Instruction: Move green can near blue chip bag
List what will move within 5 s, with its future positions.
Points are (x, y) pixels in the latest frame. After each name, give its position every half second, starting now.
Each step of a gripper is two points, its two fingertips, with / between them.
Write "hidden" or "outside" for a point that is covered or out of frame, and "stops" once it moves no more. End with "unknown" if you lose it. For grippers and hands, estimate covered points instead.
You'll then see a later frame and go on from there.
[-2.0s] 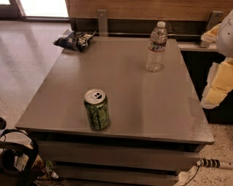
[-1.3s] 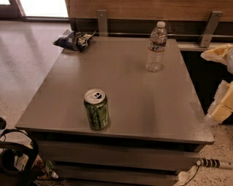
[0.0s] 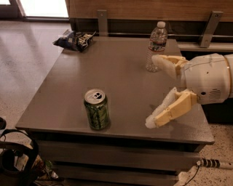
green soda can: (97, 109) (97, 109) (97, 109) (97, 109) (97, 109) (97, 109) (97, 109) (96, 110) (95, 110) (102, 103) (111, 96)
robot gripper: (153, 58)/(147, 125) (145, 62)/(137, 128) (137, 66)/(126, 130) (126, 73)/(114, 136) (121, 78)/(109, 138) (113, 81)/(102, 140) (99, 90)/(91, 129) (98, 95)/(90, 126) (96, 100)/(89, 122) (103, 92)/(96, 113) (112, 88)/(102, 104)

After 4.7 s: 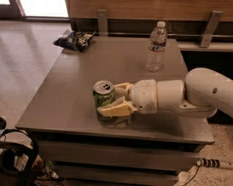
green soda can: (104, 101) (112, 91) (119, 75) (125, 59) (125, 50) (124, 44) (123, 43) (112, 42) (103, 41) (97, 41) (95, 41)
robot gripper: (106, 90)/(98, 110) (115, 84)/(104, 98) (122, 68)/(110, 80) (127, 54)/(115, 63) (127, 45)/(116, 53) (127, 39)/(116, 46) (125, 39)/(114, 46) (114, 37)/(103, 44) (105, 37)/(94, 43) (99, 37)/(89, 43) (97, 37)/(87, 43)

